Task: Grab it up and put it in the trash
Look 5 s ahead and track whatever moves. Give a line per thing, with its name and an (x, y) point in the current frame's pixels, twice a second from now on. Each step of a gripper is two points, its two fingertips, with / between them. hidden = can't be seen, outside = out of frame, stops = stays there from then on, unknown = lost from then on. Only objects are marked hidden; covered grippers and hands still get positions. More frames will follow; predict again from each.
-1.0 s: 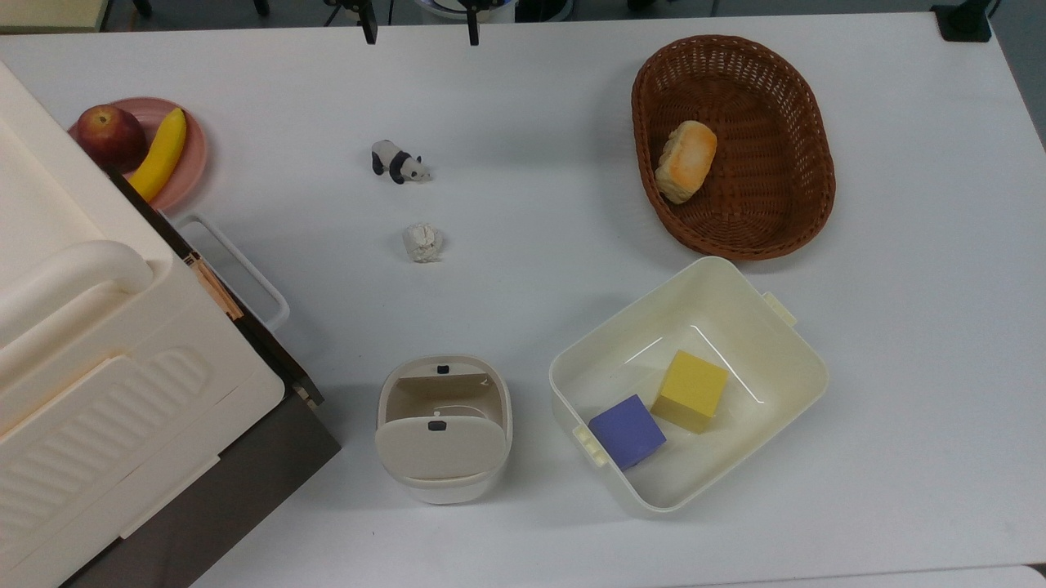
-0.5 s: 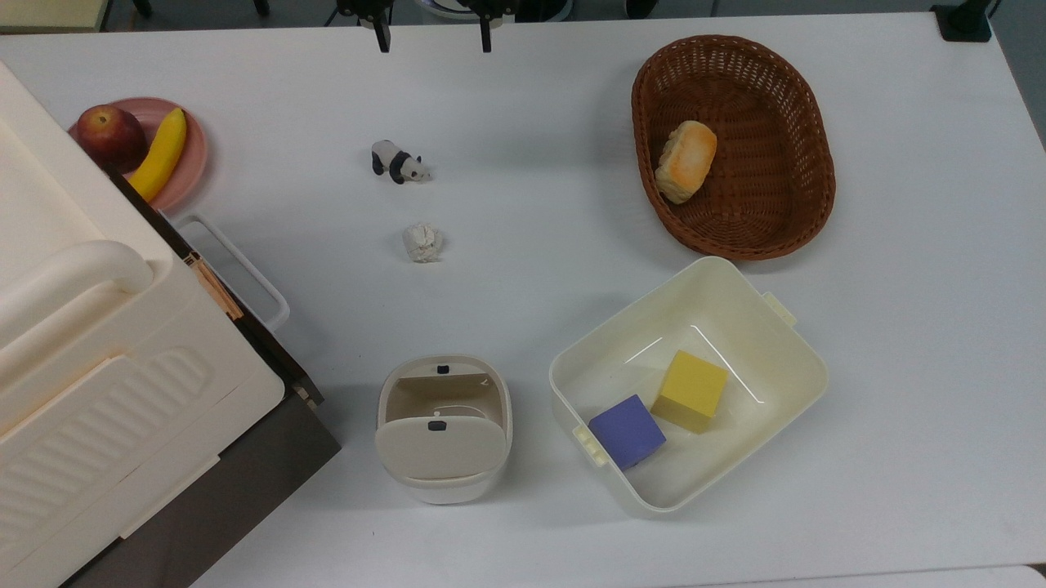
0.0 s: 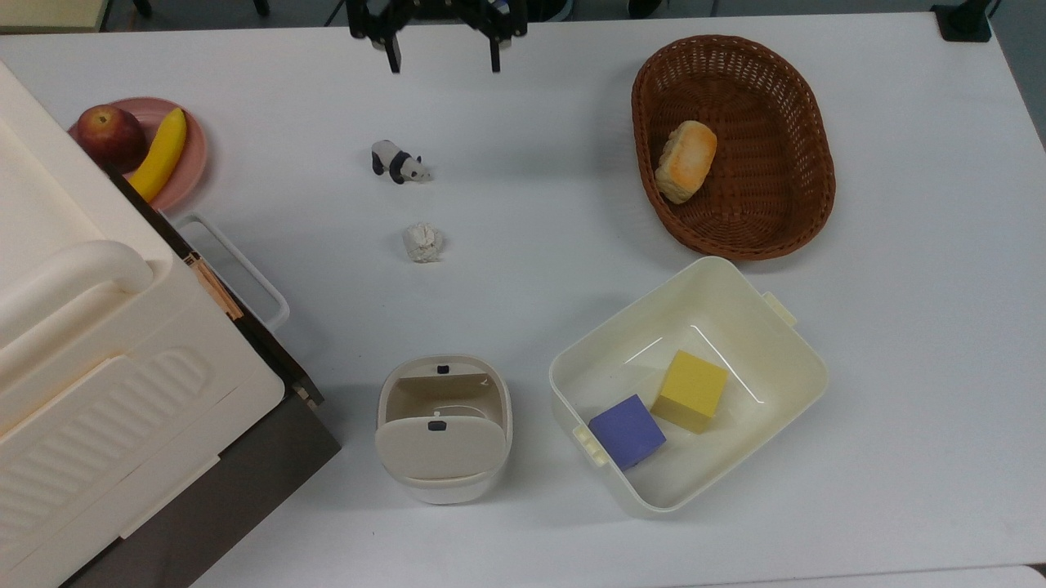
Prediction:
crumpled white paper ball: (423, 243) (423, 243) (423, 243) (423, 243) (423, 243) (423, 243) (423, 245) (420, 255) (418, 272) (440, 299) (446, 342)
gripper: (402, 69)/(492, 68) (443, 159)/(523, 157) (445, 228)/(517, 226) (419, 228)/(490, 229) (395, 227)/(465, 229) (394, 231)/(462, 233) (401, 238)/(439, 239) (411, 244)/(428, 245) (410, 265)/(425, 269) (436, 299)/(451, 302) (435, 336)/(452, 339)

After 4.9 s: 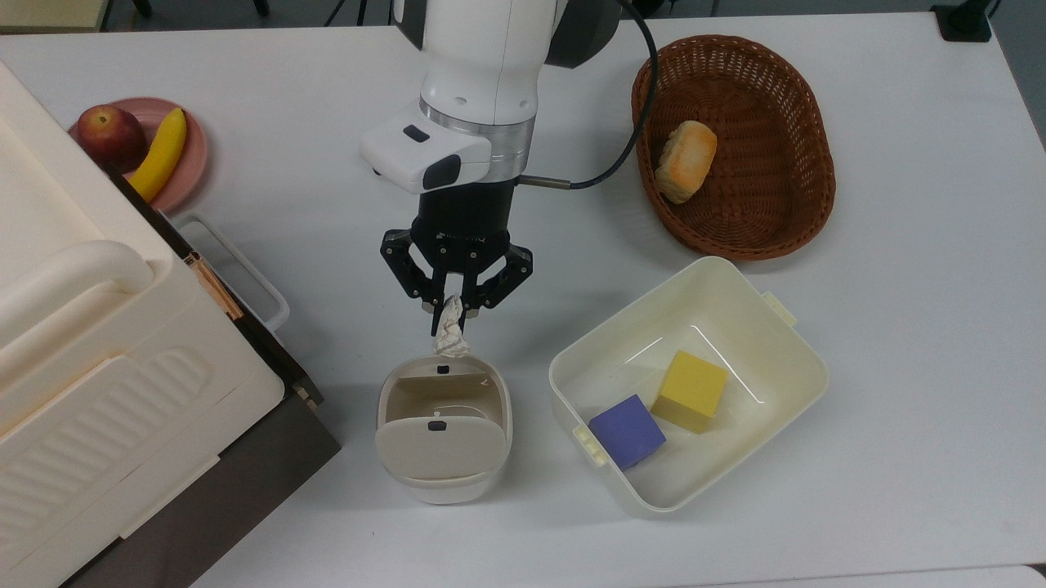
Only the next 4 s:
crumpled white paper ball: (451, 328) (433, 374) hidden hidden hidden hidden hidden hidden hidden
gripper: (440, 328)/(457, 330) (422, 375)/(441, 377) (409, 385)/(456, 390) (391, 378)/(471, 387) (396, 313)/(482, 325) (417, 143)/(512, 152) (419, 57)/(510, 61) (394, 57)/(484, 61) (361, 49)/(453, 58)

